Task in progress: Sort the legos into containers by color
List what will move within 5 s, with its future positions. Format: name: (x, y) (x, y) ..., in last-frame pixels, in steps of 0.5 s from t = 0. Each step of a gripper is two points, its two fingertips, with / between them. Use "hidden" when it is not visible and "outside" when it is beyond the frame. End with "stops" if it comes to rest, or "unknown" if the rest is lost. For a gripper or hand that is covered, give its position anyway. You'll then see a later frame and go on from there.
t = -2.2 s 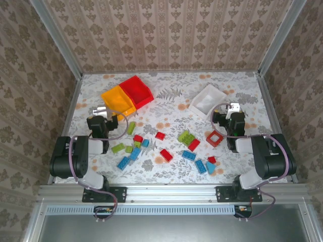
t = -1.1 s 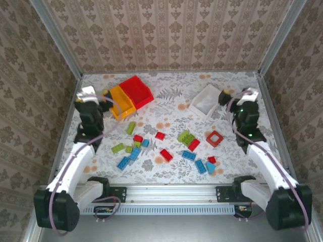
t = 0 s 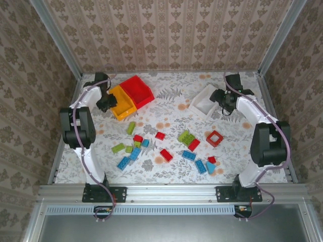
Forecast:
yellow bin: (119, 102) (131, 103) (137, 103) stops
red bin: (137, 92) (152, 99) (160, 101) stops
white bin: (206, 101) (201, 102) (186, 103) stops
red square frame lego: (215, 139) (215, 139) (215, 139) (215, 139) (215, 139) (215, 139) (214, 137) (200, 117) (189, 104) (187, 106) (186, 107)
robot's left gripper: (109, 108)/(112, 107) (120, 107)/(121, 106) (127, 104)/(129, 104) (125, 107)/(130, 107) (134, 102)/(149, 102) (166, 133)/(180, 138) (168, 132)/(182, 137) (162, 125)/(177, 129) (144, 127)/(160, 128) (117, 133)/(131, 130) (122, 132)/(131, 132)
robot's right gripper: (214, 99)/(224, 106) (210, 105)/(213, 106) (195, 103)/(198, 103) (193, 104)/(203, 104) (220, 120)/(230, 126) (216, 137)/(223, 142) (217, 139)/(220, 141) (201, 106)/(203, 106) (190, 105)/(192, 105) (184, 102)/(193, 103) (166, 127)/(176, 126)

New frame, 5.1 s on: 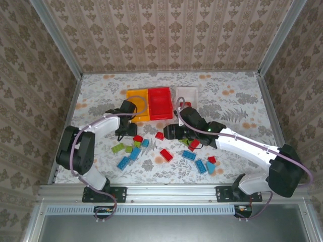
robot's left gripper: (123, 133)/(132, 133) (130, 130)/(134, 130) (129, 130)/(134, 130) (129, 129)/(135, 130) (135, 123)/(138, 124) (134, 105)/(139, 105) (131, 104)/(143, 104) (160, 134)/(173, 137) (171, 139)/(184, 145) (170, 138)/(183, 143) (153, 126)/(167, 129)
robot's right gripper: (165, 131)/(175, 130) (165, 131)/(174, 130) (167, 130)/(176, 129) (168, 129)/(177, 129) (169, 128)/(177, 128) (171, 128)/(180, 128) (186, 143)/(197, 144) (204, 157)/(220, 163) (204, 158)/(216, 170) (205, 161)/(213, 168) (186, 135)/(195, 139)

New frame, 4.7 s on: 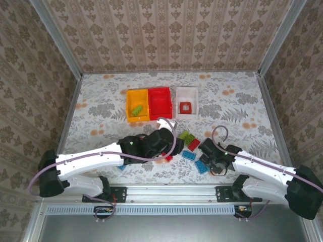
long green lego: hidden hidden hidden hidden hidden (118, 148) (118, 148) (118, 147) hidden hidden (135, 103)
robot's left gripper: (168, 136)/(181, 141) (132, 122)/(146, 121) (119, 132)/(133, 129) (111, 141)/(124, 135) (107, 158)/(116, 146) (116, 157)/(118, 143) (119, 153)/(119, 142) (119, 149)/(119, 145) (117, 121)/(118, 117) (130, 96)/(133, 95) (132, 100)/(139, 97)
robot's right gripper: (204, 159)/(211, 165) (163, 119)/(171, 121) (154, 108)/(165, 108) (149, 110)/(163, 109) (137, 147)/(150, 139) (136, 150)/(149, 141) (135, 151)/(148, 141) (137, 150)/(150, 141) (153, 126)/(167, 123) (159, 111)/(173, 113) (164, 116)/(177, 118)

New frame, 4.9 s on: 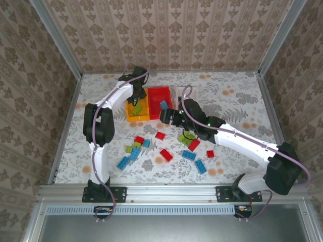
small red lego: (160, 136) (160, 136) hidden hidden hidden hidden (184, 100) stops
robot's left gripper: (132, 100)/(138, 97) (128, 98)/(139, 93) (125, 121)/(137, 116) (125, 134)/(135, 128) (141, 129)/(151, 124) (152, 124)/(164, 122) (147, 128)/(160, 126) (116, 156)/(132, 154) (111, 162)/(129, 159) (120, 165)/(132, 163) (124, 162)/(130, 161)
robot's right gripper: (162, 114)/(176, 117) (161, 137)/(176, 132) (157, 144)/(168, 135) (156, 138)/(162, 134) (176, 114)/(182, 113) (185, 100)/(190, 100) (181, 95)/(193, 96) (160, 121)/(174, 117) (153, 154)/(166, 153) (154, 153)/(166, 153) (157, 148)/(169, 148)

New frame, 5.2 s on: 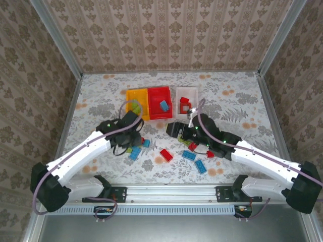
small red lego: (210, 154) (210, 154) (210, 154) (210, 154) (210, 154) (210, 154) hidden hidden hidden (184, 97) (184, 96)
robot's left gripper: (132, 142)/(137, 141) (157, 103)/(162, 102) (154, 106)/(164, 105) (160, 103)/(172, 103) (174, 147)/(186, 151) (174, 143)/(187, 146) (157, 124)/(170, 125) (160, 114)/(173, 115) (160, 111)/(173, 111) (123, 140)/(137, 136) (119, 151)/(131, 146)
robot's right gripper: (167, 128)/(178, 130) (179, 108)/(191, 112) (181, 110)/(193, 115) (198, 129)/(212, 135) (205, 151)/(219, 155) (207, 152)/(213, 154) (194, 122)/(198, 122) (187, 95)/(192, 96) (183, 91)/(193, 92) (164, 100)/(177, 97) (161, 142)/(172, 137)

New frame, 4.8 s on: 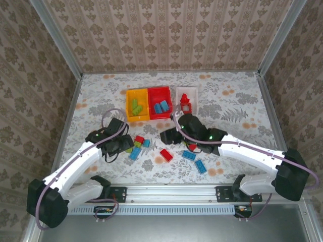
small green lego: (129, 149) (129, 149) (128, 150) hidden hidden hidden (142, 101) (142, 101) (142, 101) hidden hidden
robot's left gripper: (117, 149)/(129, 143) (121, 151)/(132, 148) (123, 150)/(131, 148) (122, 141)/(127, 140) (132, 101)/(136, 100) (135, 102)/(143, 100) (132, 103)/(142, 100) (134, 123)/(145, 122) (130, 128)/(141, 125) (150, 113)/(161, 111) (157, 111)/(168, 110)
robot's right gripper: (162, 133)/(173, 129) (159, 144)/(169, 139) (158, 144)/(169, 140) (152, 142)/(162, 137) (149, 117)/(159, 115) (157, 119)/(168, 119) (163, 150)/(175, 146) (161, 157)/(171, 152) (168, 144)/(173, 142) (184, 92)/(189, 92) (185, 95)/(193, 95)

